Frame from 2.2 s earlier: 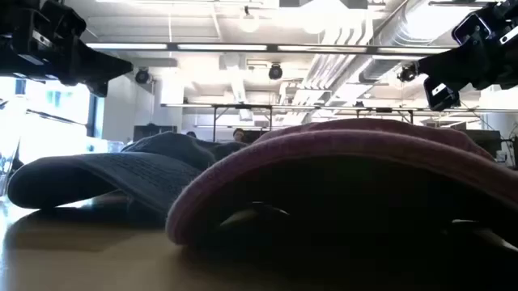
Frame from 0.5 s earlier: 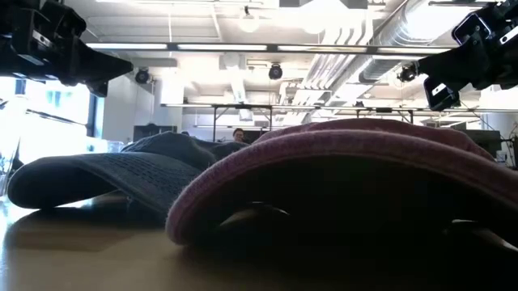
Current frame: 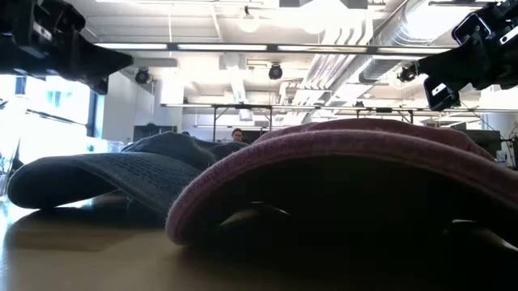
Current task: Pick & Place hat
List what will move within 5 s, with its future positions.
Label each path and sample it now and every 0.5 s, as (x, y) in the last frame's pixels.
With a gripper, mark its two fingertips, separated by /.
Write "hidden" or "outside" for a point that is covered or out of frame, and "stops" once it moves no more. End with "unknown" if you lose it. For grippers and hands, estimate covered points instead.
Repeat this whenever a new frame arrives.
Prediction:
dark blue baseball cap: (146, 173) (146, 173) (146, 173) (146, 173) (146, 173) (145, 173) (145, 172) (167, 148) (217, 92) (268, 35) (362, 2)
pink baseball cap: (353, 183) (353, 183) (353, 183) (353, 183) (353, 183) (353, 183) (355, 182) (362, 182) (368, 182) (374, 182) (377, 182)
robot's left gripper: (131, 62)/(131, 62) (136, 44)/(136, 44) (192, 54)/(192, 54) (219, 95)/(222, 91) (201, 168)/(220, 159) (193, 177)/(206, 173) (175, 194)/(179, 192) (218, 89)/(218, 89) outside outside outside
robot's right gripper: (419, 65)/(419, 65) (419, 65)/(419, 65) (419, 65)/(419, 65) (419, 65)/(419, 65) (419, 65)/(419, 65) (419, 65)/(419, 65) (419, 64)/(419, 65) (419, 64)/(419, 64) (419, 64)/(419, 64) outside outside

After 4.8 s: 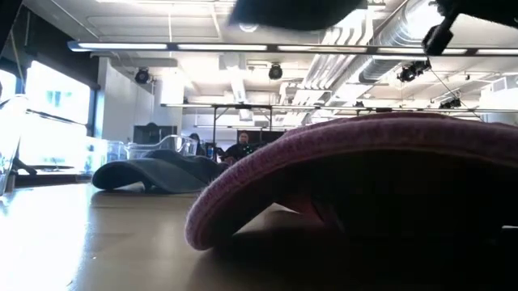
dark blue baseball cap: (298, 2) (457, 2) hidden hidden hidden hidden (465, 6) (498, 2) hidden (255, 2) hidden

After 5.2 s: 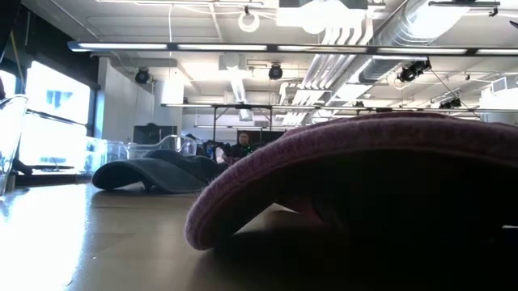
dark blue baseball cap: hidden (302, 2) hidden hidden (281, 6) (258, 29) (250, 71) (247, 114) (242, 149) (233, 141) (238, 110)
pink baseball cap: (377, 182) (377, 182) (377, 182) (377, 182) (377, 182) (377, 182) (377, 182) (379, 183) (379, 184) (361, 185) (351, 185)
robot's left gripper: outside outside outside outside outside outside outside outside (158, 11)/(164, 1) (187, 26)/(193, 20) (256, 40)/(267, 19)
robot's right gripper: outside outside outside outside outside (364, 63)/(364, 63) (348, 48)/(348, 48) (310, 107)/(310, 109) (301, 102)/(301, 105) (295, 121)/(295, 124) (302, 72)/(302, 73)

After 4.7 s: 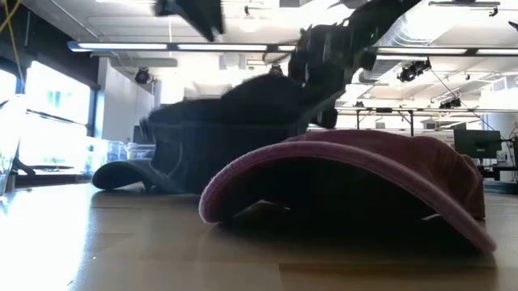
dark blue baseball cap: (233, 136) (241, 92) (234, 92) (226, 105) (316, 91) (329, 94) (341, 97) (345, 96) (343, 95) (348, 97) (350, 79)
pink baseball cap: (350, 185) (352, 185) (352, 185) (359, 186) (387, 188) stops
robot's left gripper: (218, 42)/(226, 34) (265, 40)/(275, 22) (283, 39)/(283, 38) (246, 84)/(247, 84) (282, 96)/(282, 96) (289, 81)/(289, 81) (298, 64)/(298, 64) (290, 79)/(290, 78) (293, 75)/(293, 75) (298, 69)/(298, 69) (297, 69)/(297, 69)
robot's right gripper: (300, 99)/(300, 100) (303, 63)/(303, 64) (306, 55)/(305, 60) (361, 32)/(360, 38) outside outside (348, 40)/(347, 42) (356, 58)/(355, 62) (336, 93)/(336, 93) (322, 63)/(322, 64) (322, 40)/(322, 40)

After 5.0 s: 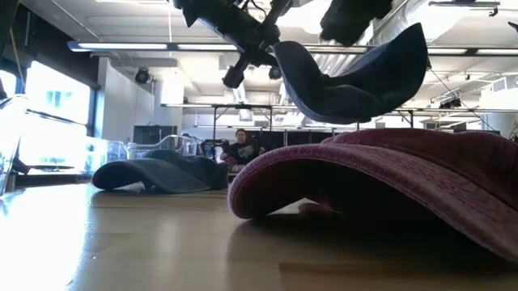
dark blue baseball cap: (350, 79) (350, 69) (350, 72) (350, 75) (347, 99) (351, 105) (339, 104) (333, 98) (325, 70) (325, 51) (332, 36)
robot's left gripper: (297, 69)/(297, 69) (298, 65)/(298, 65) (298, 67)/(298, 67) (299, 64)/(299, 64) (295, 74)/(295, 74) (304, 60)/(304, 60) (293, 66)/(293, 66) (281, 74)/(281, 74) (271, 44)/(271, 44) (277, 24)/(277, 24) (280, 18)/(280, 18)
robot's right gripper: (322, 40)/(322, 40) (300, 71)/(300, 71) (334, 106)/(334, 106) (344, 76)/(344, 76) (367, 50)/(367, 50) (337, 117)/(337, 117) (347, 80)/(347, 80) (333, 37)/(333, 37) (318, 49)/(318, 49) (304, 72)/(304, 72) (302, 63)/(302, 63)

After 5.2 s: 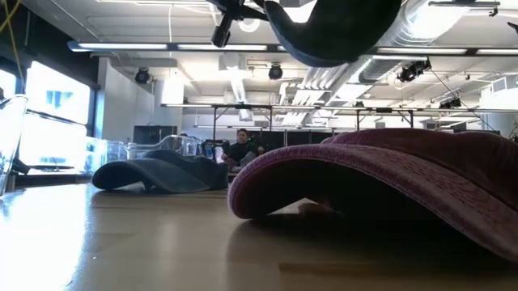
dark blue baseball cap: (333, 26) (295, 87) (275, 99) (276, 122) (290, 162) (300, 166) (298, 168) (295, 170) (295, 170) (295, 170) (295, 153)
robot's left gripper: (279, 19)/(279, 19) (258, 52)/(258, 52) (247, 63)/(247, 63) (260, 91)/(260, 91) (267, 135)/(269, 134) (265, 104)/(275, 90) (256, 5)/outside (282, 110)/(276, 104) (289, 141)/(287, 148) (291, 164)/(289, 179) (293, 161)/(293, 161)
robot's right gripper: (305, 34)/(305, 34) (311, 31)/(311, 31) (338, 9)/(338, 10) (353, 19)/(330, 34) outside/(380, 15) outside/(394, 8) outside outside outside outside outside

